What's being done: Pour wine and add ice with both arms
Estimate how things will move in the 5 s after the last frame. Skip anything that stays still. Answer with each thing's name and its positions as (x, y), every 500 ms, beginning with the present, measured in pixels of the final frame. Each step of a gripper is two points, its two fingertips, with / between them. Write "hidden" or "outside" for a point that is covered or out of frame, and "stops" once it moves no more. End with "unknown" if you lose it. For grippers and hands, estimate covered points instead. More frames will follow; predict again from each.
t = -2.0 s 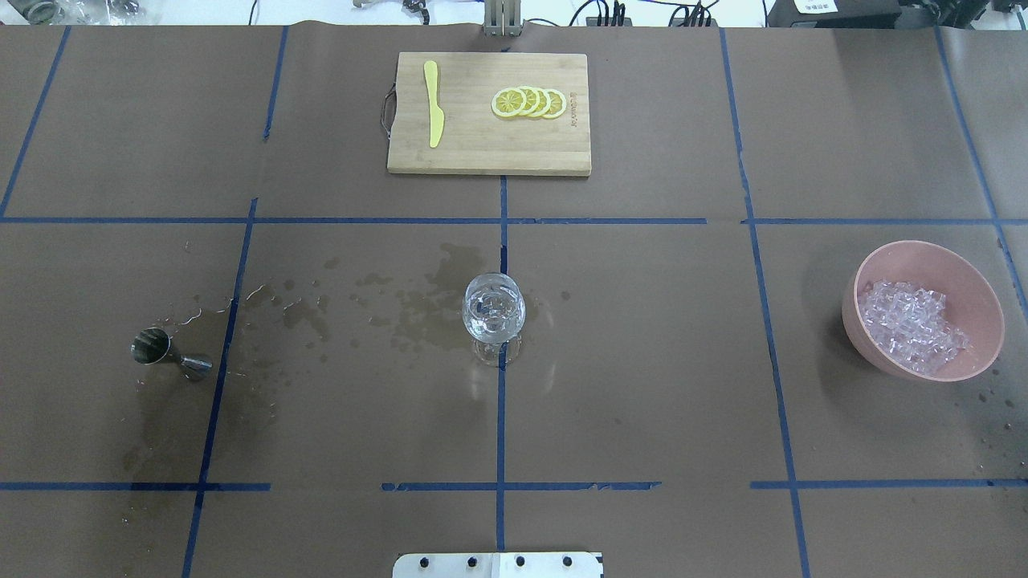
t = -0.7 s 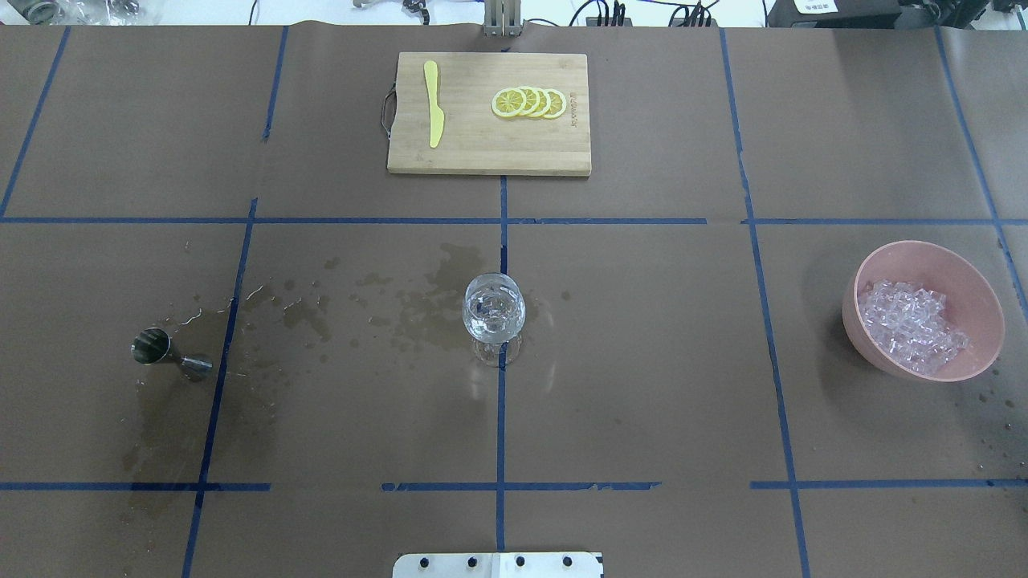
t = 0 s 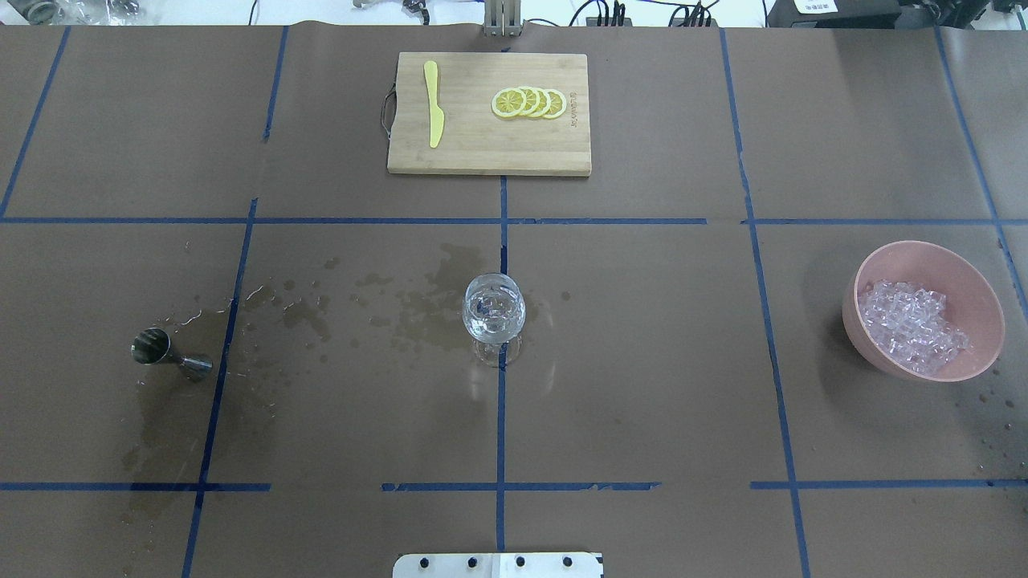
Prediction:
robot's left gripper: outside outside/(15, 195) (76, 199)/(124, 212) (140, 270)/(196, 279) (101, 284)/(167, 293) (99, 314)/(165, 321) (98, 329)/(165, 337) (103, 341)/(169, 350) (121, 350)/(186, 359) (136, 358)/(198, 367) (155, 361)/(207, 368)
robot's right gripper: outside outside outside outside outside stops

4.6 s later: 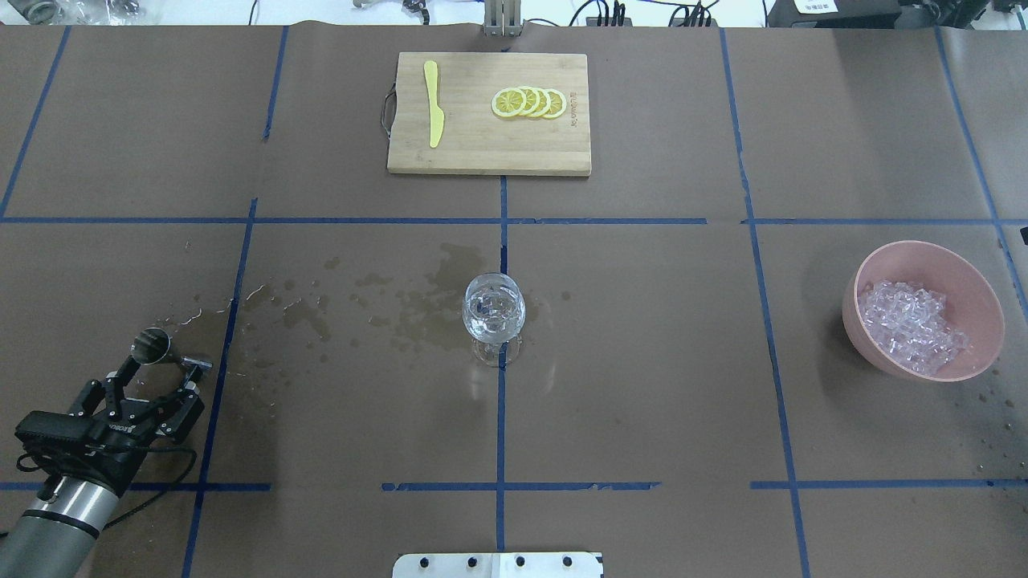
steel jigger: (169, 353) (169, 353) (169, 353) (169, 353) (169, 353) (171, 352) (177, 349) (178, 342) (203, 322) (246, 303) (288, 297)
robot's left gripper: (139, 359)/(199, 368) (157, 360)/(207, 367) (162, 359)/(204, 365) (159, 356)/(203, 362) (160, 354)/(204, 360) (170, 350)/(209, 356) (185, 346)/(198, 348) (186, 339)/(199, 341) (212, 317)/(226, 320) (255, 298)/(269, 300) (301, 290)/(316, 294)

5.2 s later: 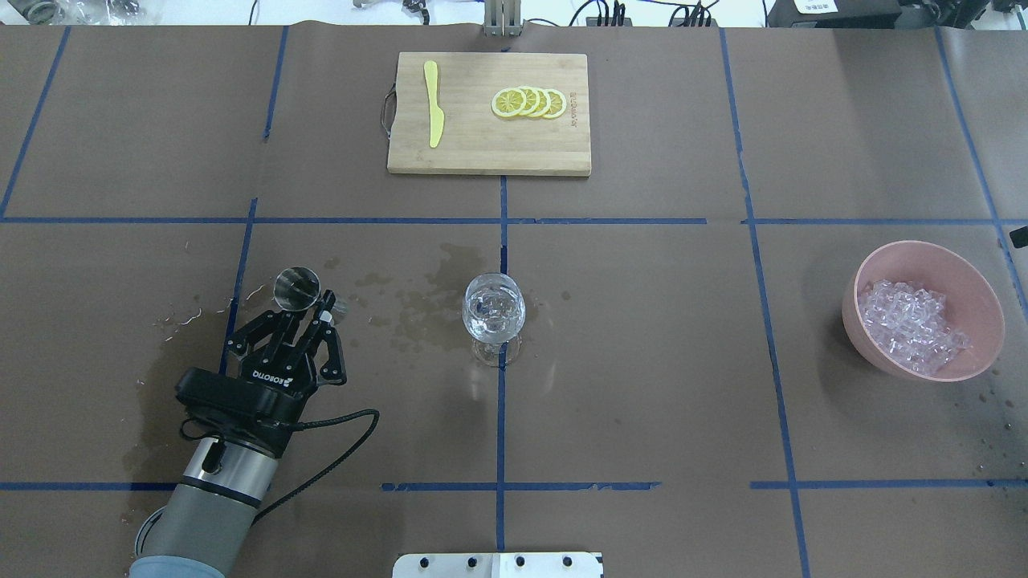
steel jigger: (307, 295) (336, 282) (366, 271) (399, 267) (425, 270) (430, 272) (433, 272) (432, 269) (430, 265) (414, 260) (374, 249)
robot's left gripper: (313, 289)/(329, 293) (331, 277)/(347, 283) (359, 262)/(375, 269) (385, 258)/(401, 265) (410, 258)/(424, 267) (422, 258)/(434, 267) (426, 261)/(435, 271) (431, 259)/(437, 269) (430, 249)/(432, 259) (429, 243)/(429, 252) (406, 225)/(409, 235)
robot's right gripper: (1016, 241)/outside (1014, 242)/outside (1012, 244)/outside (1010, 245)/outside (1010, 246)/outside (1010, 246)/outside (1009, 243)/outside (1007, 238)/outside (1005, 236)/outside (999, 230)/outside (993, 221)/outside

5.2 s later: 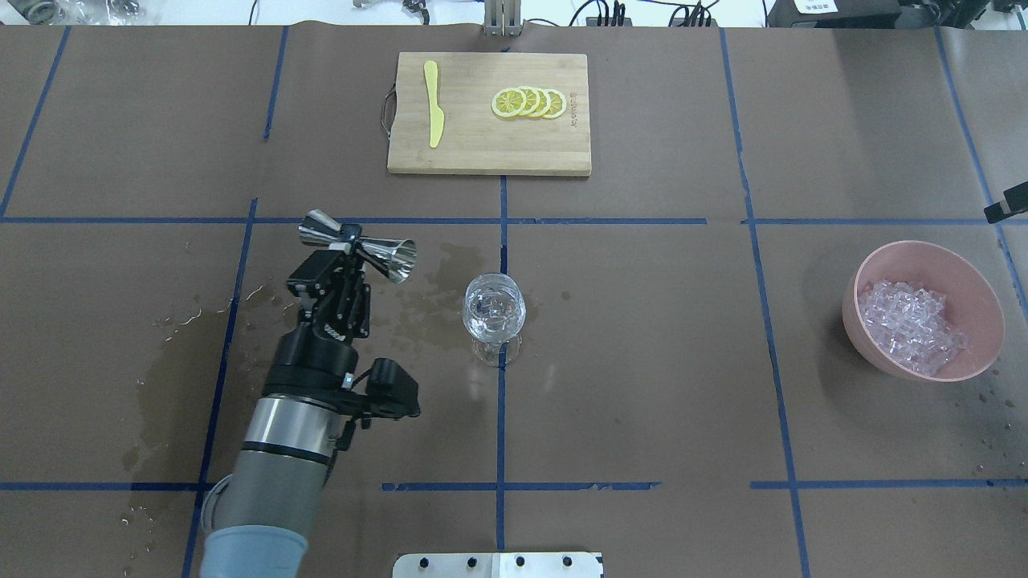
steel jigger: (360, 246) (226, 261) (120, 266) (142, 279) (162, 284) (160, 290) (148, 295) (136, 301) (109, 315) (121, 342) (125, 348)
robot's left gripper: (364, 226)/(370, 235) (231, 243)/(241, 251) (120, 248)/(132, 256) (136, 264)/(151, 272) (169, 272)/(185, 279) (183, 280)/(198, 286) (182, 286)/(196, 291) (152, 294)/(166, 299) (117, 304)/(131, 309) (133, 337)/(145, 341) (138, 345)/(150, 349)

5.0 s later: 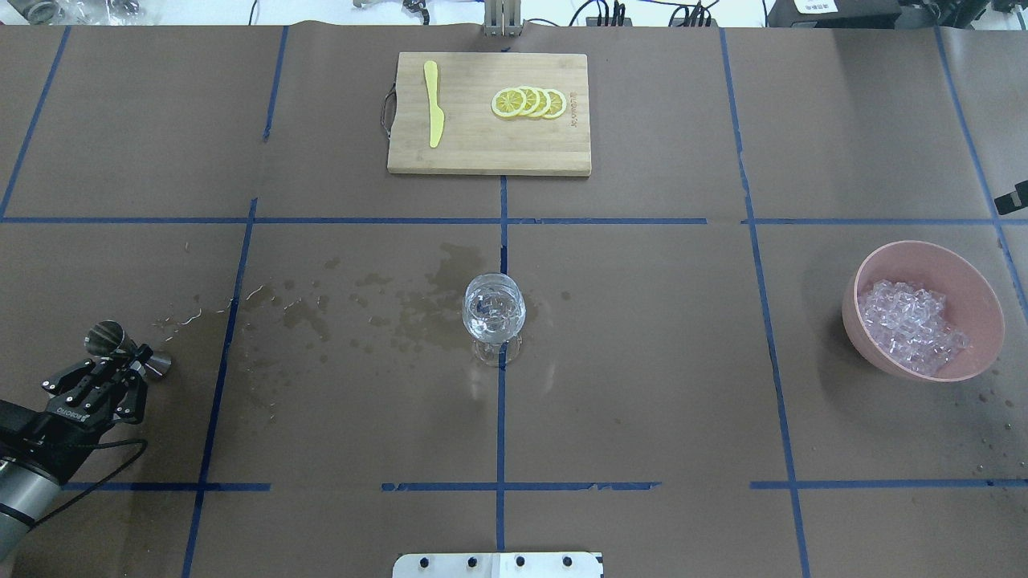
robot's left gripper: (139, 345)/(151, 349) (142, 349)/(155, 354) (133, 350)/(163, 360) (116, 352)/(170, 371) (109, 349)/(163, 366) (102, 348)/(155, 363) (101, 343)/(154, 358) (68, 330)/(124, 348) (53, 284)/(111, 305) (29, 181)/(93, 208) outside/(32, 139)
robot's right gripper: (1001, 207)/outside (1002, 208)/outside (1001, 208)/outside (1000, 204)/outside (998, 201)/outside (988, 193)/outside (988, 193)/outside (988, 195)/outside (987, 195)/outside (984, 191)/outside (946, 199)/(1007, 198)

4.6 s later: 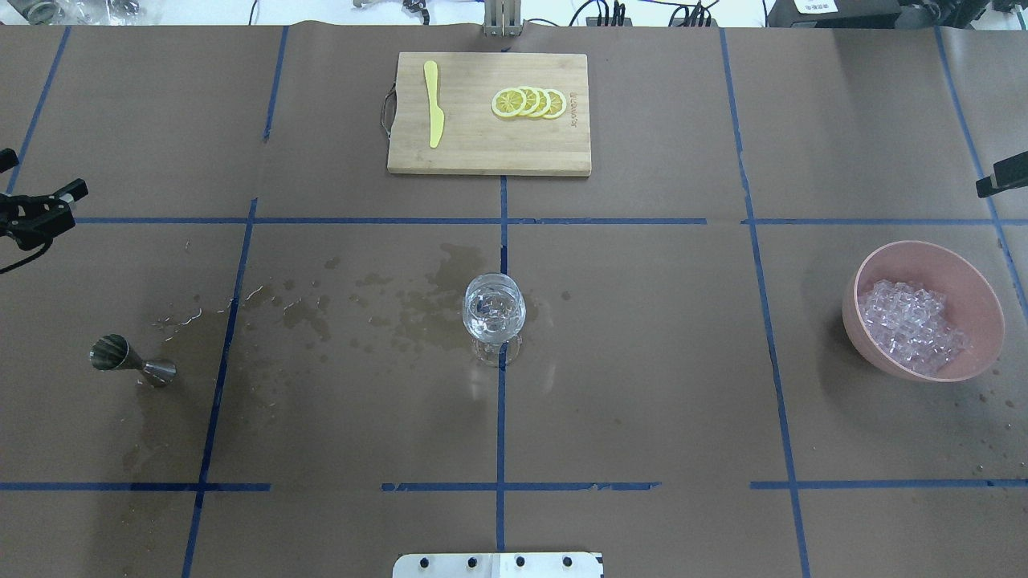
clear ice cube: (911, 316) (911, 316) (911, 316) (911, 316) (912, 317) (907, 310) (869, 280) (725, 255) (559, 280) (482, 296) (488, 304)
robot's left gripper: (23, 158)/(88, 187) outside/(15, 144) outside outside outside outside outside outside outside outside outside
robot's right gripper: (981, 190)/outside (934, 210)/(995, 210) (903, 271)/(966, 275) (899, 312)/(962, 317) (902, 316)/(953, 321) (902, 313)/(920, 315) (878, 271)/(896, 273) (713, 244)/(732, 249) (522, 277)/(542, 284) (479, 292)/(499, 299) (468, 286)/(509, 300)

